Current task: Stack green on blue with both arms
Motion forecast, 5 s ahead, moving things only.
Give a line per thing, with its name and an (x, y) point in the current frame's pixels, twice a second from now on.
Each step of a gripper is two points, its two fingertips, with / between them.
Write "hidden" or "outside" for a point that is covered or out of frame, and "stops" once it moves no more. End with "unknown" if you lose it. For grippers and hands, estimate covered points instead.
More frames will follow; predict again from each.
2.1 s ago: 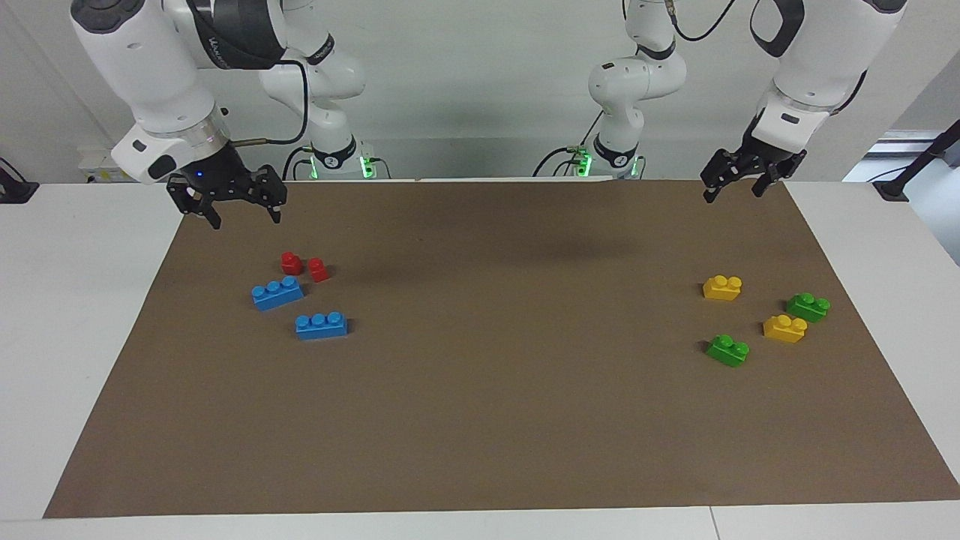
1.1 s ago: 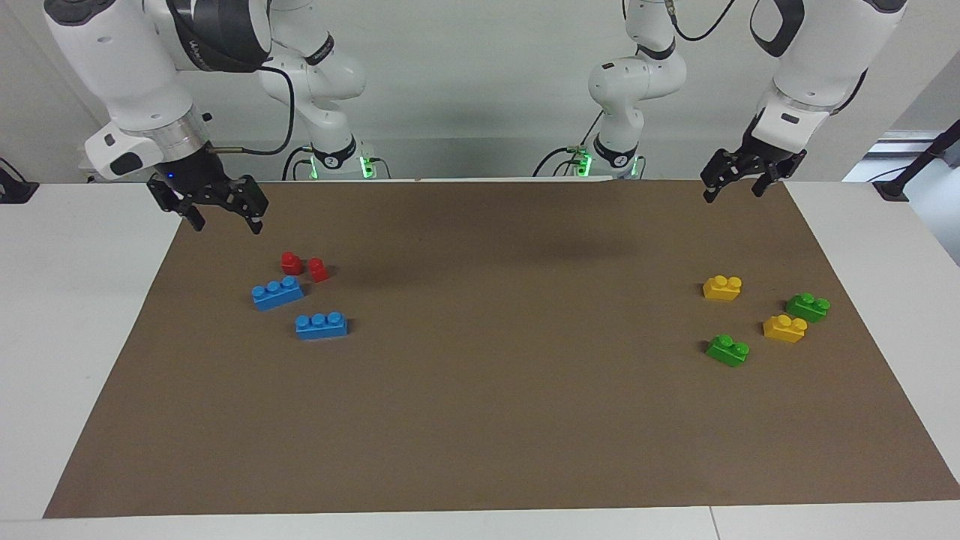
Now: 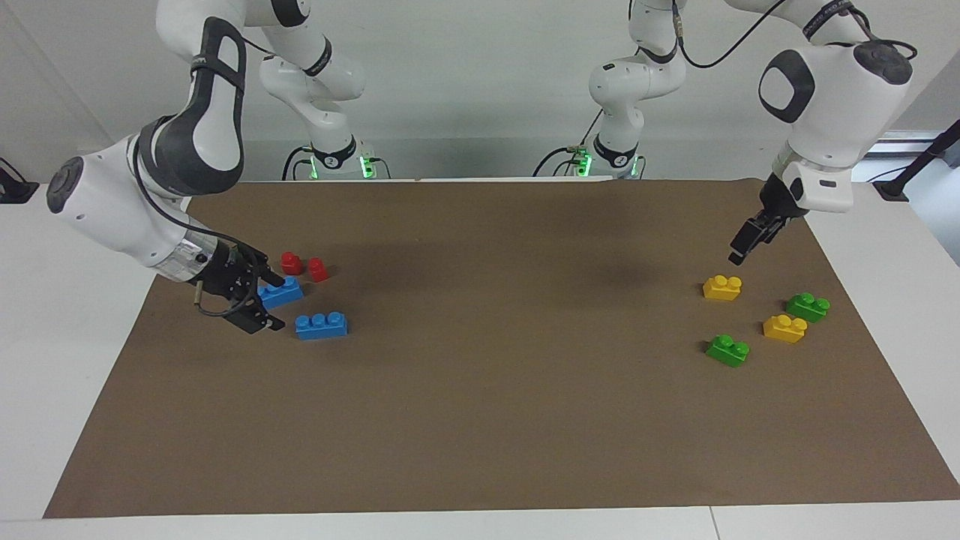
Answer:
long blue brick: (321, 326) (321, 326) (321, 326) (321, 326) (321, 326) (324, 324) (363, 307) (462, 274) (514, 279) (512, 288) (514, 288)
green brick: (727, 351) (727, 351) (727, 351) (727, 351) (727, 351) (727, 351) (726, 351) (725, 341) (710, 286) (654, 273) (556, 270)
robot's left gripper: (739, 259)/(766, 238) (743, 316)/(756, 288) (752, 350)/(758, 318) (750, 367)/(756, 333) (743, 371)/(747, 337) (740, 370)/(744, 338) (739, 365)/(741, 353) (743, 356)/(744, 344) (727, 298)/(727, 284) (631, 285)/(630, 271) (552, 281)/(550, 269)
robot's right gripper: (281, 286)/(281, 325) (291, 298)/(291, 338) (301, 307)/(301, 345) (305, 307)/(305, 343) (309, 313)/(308, 339) (307, 322)/(307, 335) (342, 301)/(344, 315) (460, 265)/(462, 280) (499, 273)/(501, 287) (501, 282)/(502, 294) (502, 282)/(504, 293)

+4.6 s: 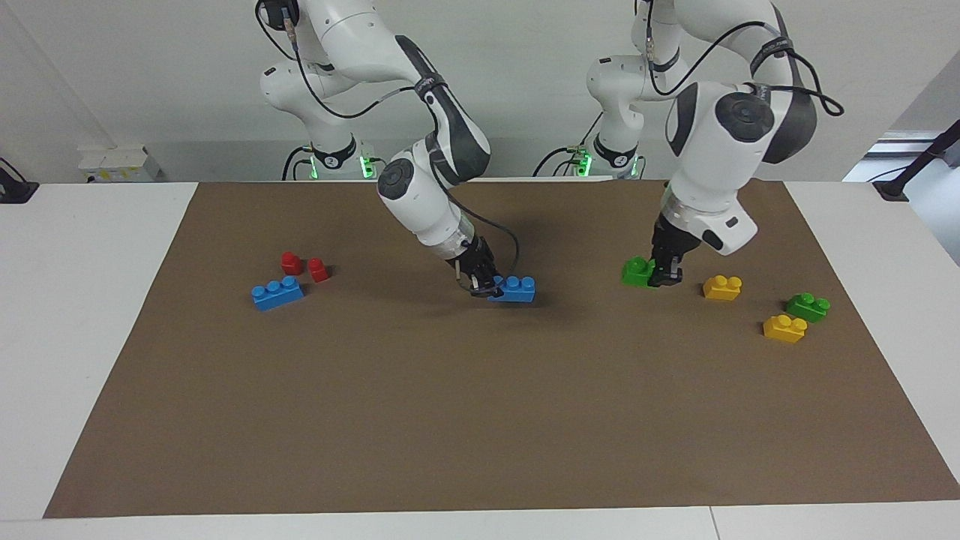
green brick: (641, 272) (535, 270) (524, 270) (517, 272) (515, 274) stops
robot's left gripper: (603, 286)/(601, 272) (547, 280)/(545, 268) (536, 281)/(534, 269) (532, 281)/(530, 270) (529, 284)/(527, 272) (528, 290)/(526, 279) (529, 294)/(528, 278) (556, 288)/(554, 258) (629, 287)/(628, 255) (704, 282)/(725, 254) (724, 244)/(769, 235)
robot's right gripper: (503, 281)/(504, 293) (501, 283)/(502, 294) (496, 286)/(497, 297) (495, 287)/(496, 298) (496, 287)/(496, 299) (496, 287)/(497, 298) (496, 286)/(497, 300) (474, 284)/(472, 319) (369, 288)/(377, 319) (263, 238)/(302, 249) (241, 206)/(293, 206)

